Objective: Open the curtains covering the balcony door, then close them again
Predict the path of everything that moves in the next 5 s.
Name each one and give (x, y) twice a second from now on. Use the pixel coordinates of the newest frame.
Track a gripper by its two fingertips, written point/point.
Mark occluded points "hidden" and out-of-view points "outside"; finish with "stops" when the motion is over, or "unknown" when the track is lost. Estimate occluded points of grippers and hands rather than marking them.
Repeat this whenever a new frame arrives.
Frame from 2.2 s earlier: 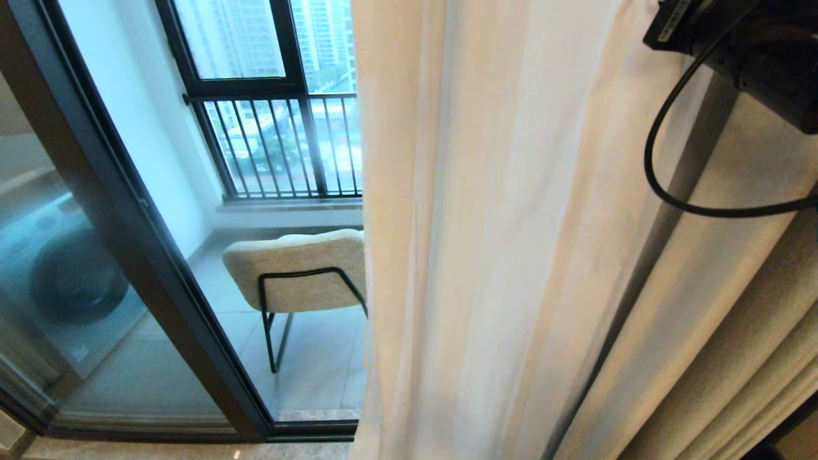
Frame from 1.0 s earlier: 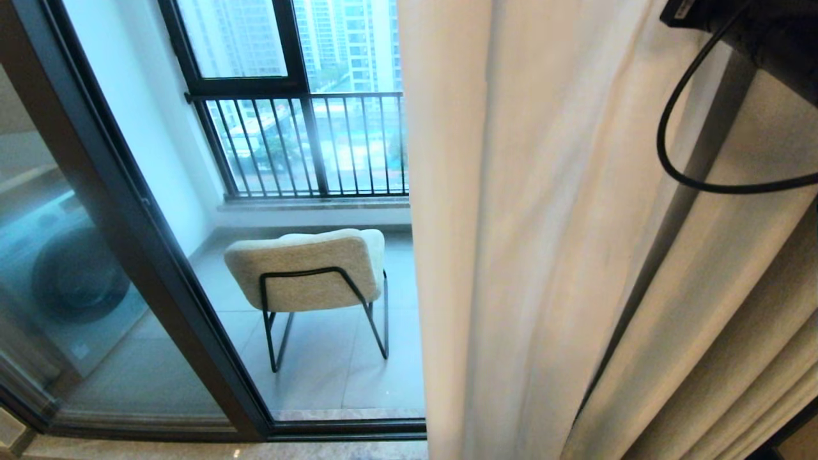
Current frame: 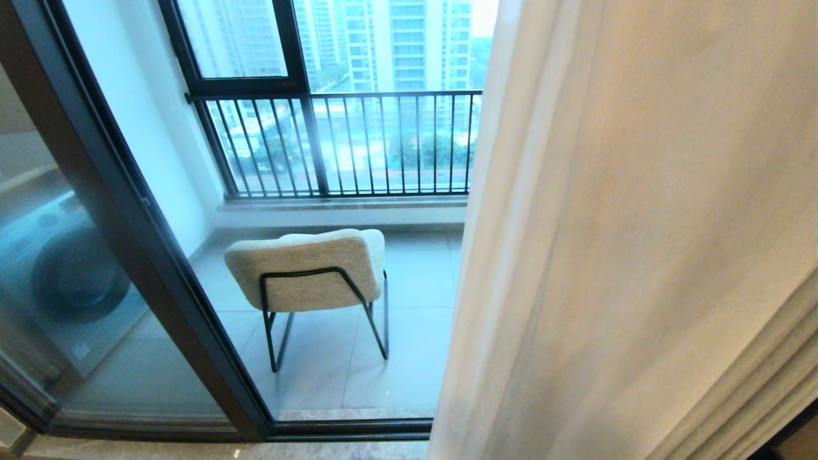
sheer white curtain: (636, 227) (673, 242) (692, 247) (688, 236) (668, 219) (648, 210) (644, 207) stops
robot's right gripper: outside outside outside outside (796, 22)/(798, 22) (757, 49)/(777, 47) (766, 81)/(811, 76) (765, 248)/(810, 227) (787, 372)/(795, 365) outside outside

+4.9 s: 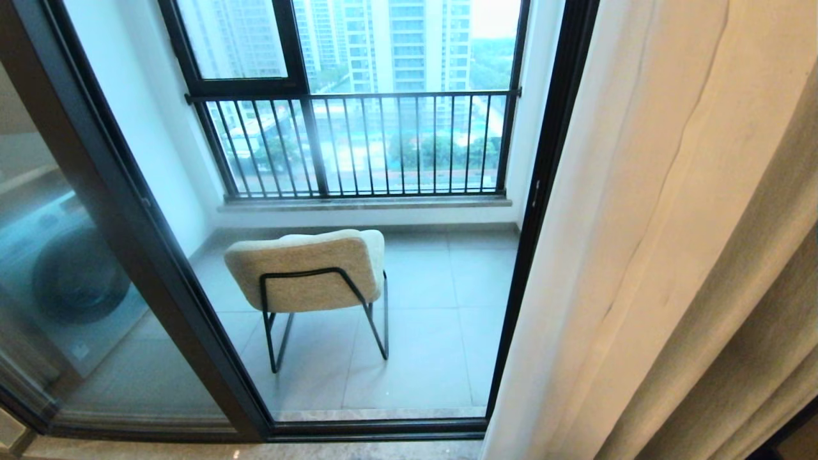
sheer white curtain: (643, 204) (643, 204) (643, 204) (643, 204) (643, 204) (643, 204) (643, 204) (643, 204) (643, 204) (643, 204) (622, 210)
robot's right gripper: outside outside outside outside outside outside outside outside outside (752, 90)/(806, 76) (694, 38)/(762, 31)

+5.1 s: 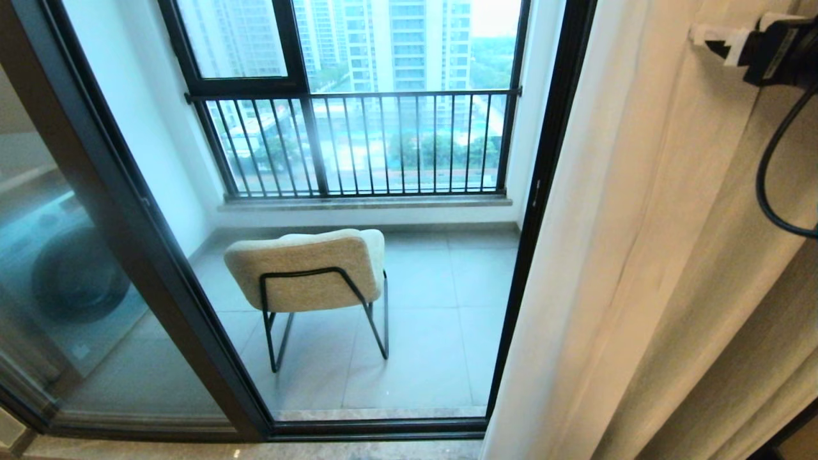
sheer white curtain: (619, 211) (588, 219) (566, 221) (564, 221) (562, 221) (568, 222) (575, 224) (581, 225) (583, 225) (582, 225) (590, 225)
robot's right gripper: (685, 37)/(752, 31) (629, 35)/(685, 35) (577, 20)/(633, 18) (554, 42)/(616, 36) (569, 32)/(616, 29) (607, 0)/(610, 0) outside stops

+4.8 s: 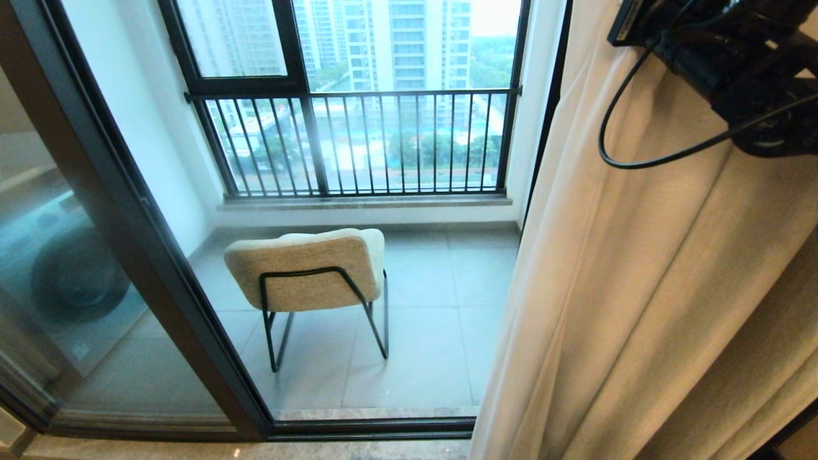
sheer white curtain: (582, 225) (602, 224) (621, 223) (633, 221) (649, 229) (664, 236) (676, 242) (680, 245) (678, 246) (677, 247) (669, 247)

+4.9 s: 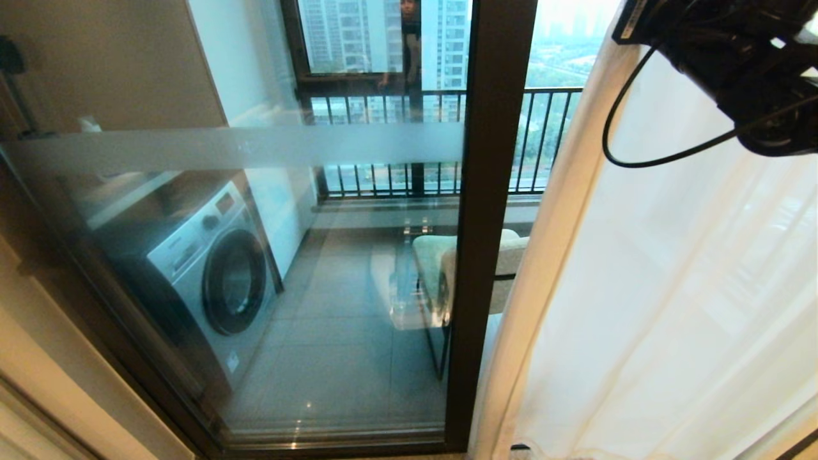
sheer white curtain: (670, 247) (668, 247) (668, 246) (657, 238) (645, 236) (633, 236) (621, 235) (616, 231) (615, 231) (617, 232) (628, 235)
robot's right gripper: outside outside outside outside (468, 22)/(471, 22) (451, 42)/(454, 41) (459, 35)/(462, 34) (432, 31)/(435, 30) (433, 25)/(436, 24) (433, 18)/(464, 11) (432, 8)/outside

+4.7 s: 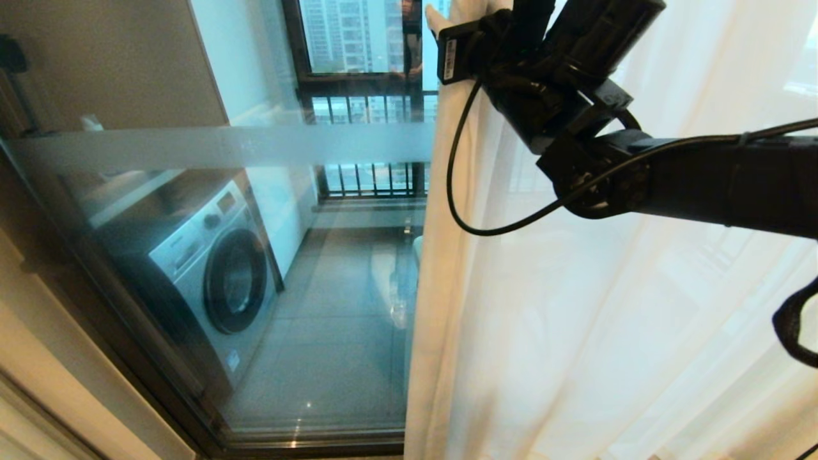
sheer white curtain: (619, 233) (633, 236) (647, 239) (660, 240) (672, 241) (664, 240) (656, 240) (652, 240) (654, 240) stops
robot's right gripper: (430, 12)/(474, 4) (438, 18)/(505, 2) (491, 54)/(571, 28) (573, 109)/(663, 73) (673, 139)/(727, 115) (774, 204)/(776, 203) (816, 281)/outside outside outside outside outside

